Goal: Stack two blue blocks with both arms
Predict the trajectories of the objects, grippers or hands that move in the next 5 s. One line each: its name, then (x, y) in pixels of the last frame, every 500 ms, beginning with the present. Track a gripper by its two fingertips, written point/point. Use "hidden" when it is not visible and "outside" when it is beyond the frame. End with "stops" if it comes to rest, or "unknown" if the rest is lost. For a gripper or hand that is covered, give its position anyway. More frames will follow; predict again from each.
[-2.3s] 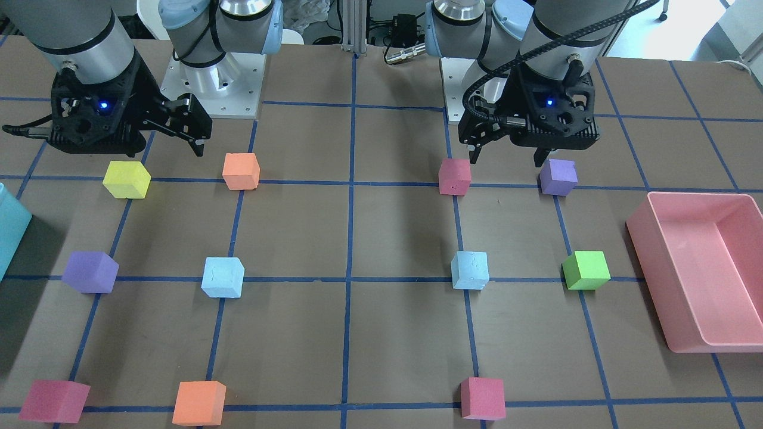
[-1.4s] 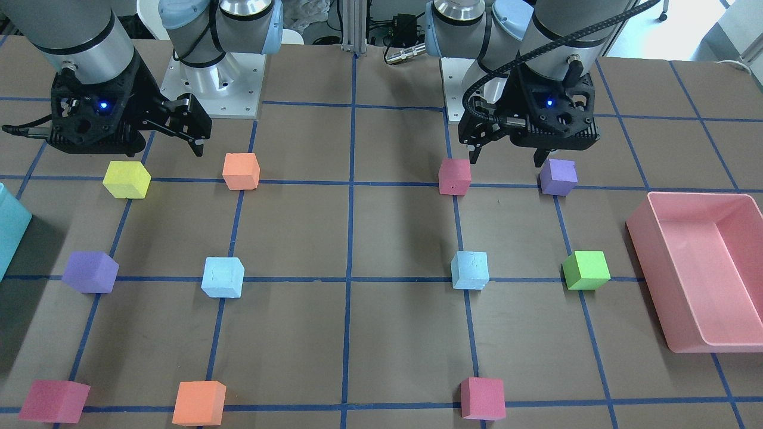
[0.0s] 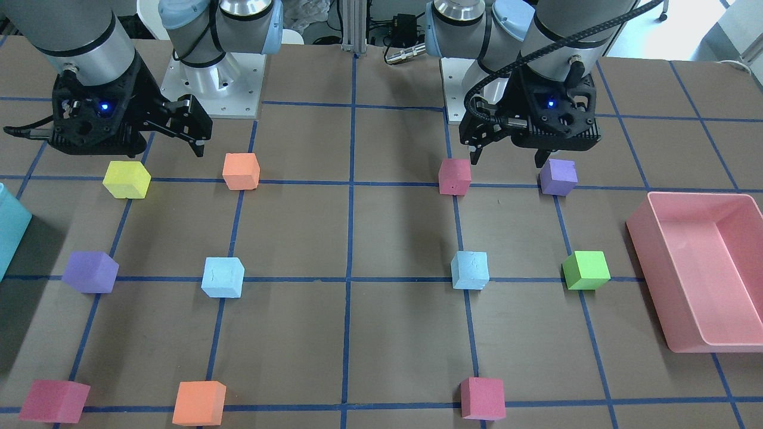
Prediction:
light blue block: (223, 276) (223, 276) (223, 276) (223, 276) (223, 276) (223, 276) (223, 276) (223, 276) (253, 275) (288, 273) (323, 272)
robot's left gripper: (534, 164)/(475, 161) (534, 164)/(475, 162) (534, 164)/(475, 161) (534, 165)/(475, 162) (534, 169)/(476, 166) (519, 205)/(466, 203) (503, 240)/(455, 238) (492, 259)/(449, 256) (485, 263)/(444, 260) (482, 264)/(444, 261) (474, 265)/(449, 263)
robot's right gripper: (200, 153)/(138, 153) (200, 153)/(138, 153) (200, 153)/(138, 153) (201, 181)/(140, 182) (220, 259)/(166, 261) (234, 271)/(186, 272) (240, 278)/(194, 278) (241, 284)/(198, 284) (236, 289)/(209, 288) (290, 289)/(262, 286) (333, 277)/(309, 276)

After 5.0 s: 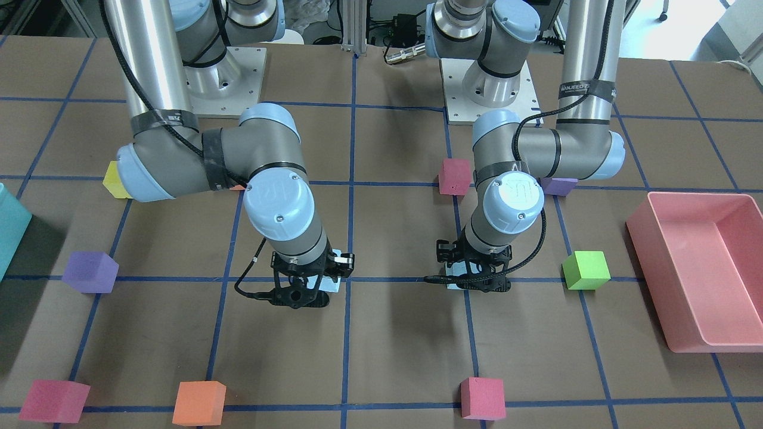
light blue block: (323, 272) (340, 273) (347, 273) stops
light blue block: (465, 271) (472, 271) (477, 265) (460, 259) (415, 259) (370, 258) (350, 258) stops
robot's left gripper: (474, 265)/(449, 263) (482, 268)/(457, 266) (492, 255)/(463, 254) (485, 248)/(455, 247) (437, 238)/(408, 240) (385, 243)/(358, 244) (361, 251)/(336, 250) (360, 253)/(335, 251) (364, 253)/(330, 252) (376, 232)/(328, 230) (428, 169)/(373, 169)
robot's right gripper: (333, 277)/(309, 276) (356, 277)/(333, 278) (358, 275)/(335, 278) (367, 274)/(324, 279) (329, 280)/(282, 282) (241, 240)/(187, 239) (207, 190)/(149, 186) (207, 179)/(148, 174) (206, 177)/(147, 172) (206, 176)/(147, 172) (203, 173)/(142, 168)

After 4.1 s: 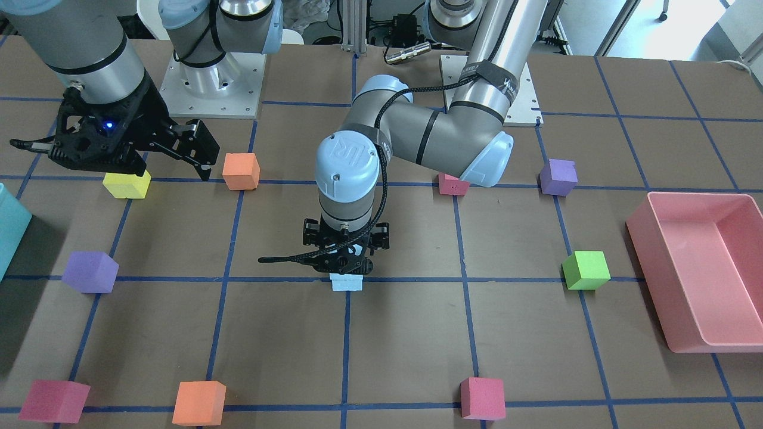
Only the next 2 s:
robot's left gripper: (368, 250)/(327, 249) (382, 216)/(333, 214) (451, 157)/(394, 157) (497, 149)/(438, 149) (510, 159)/(451, 156)

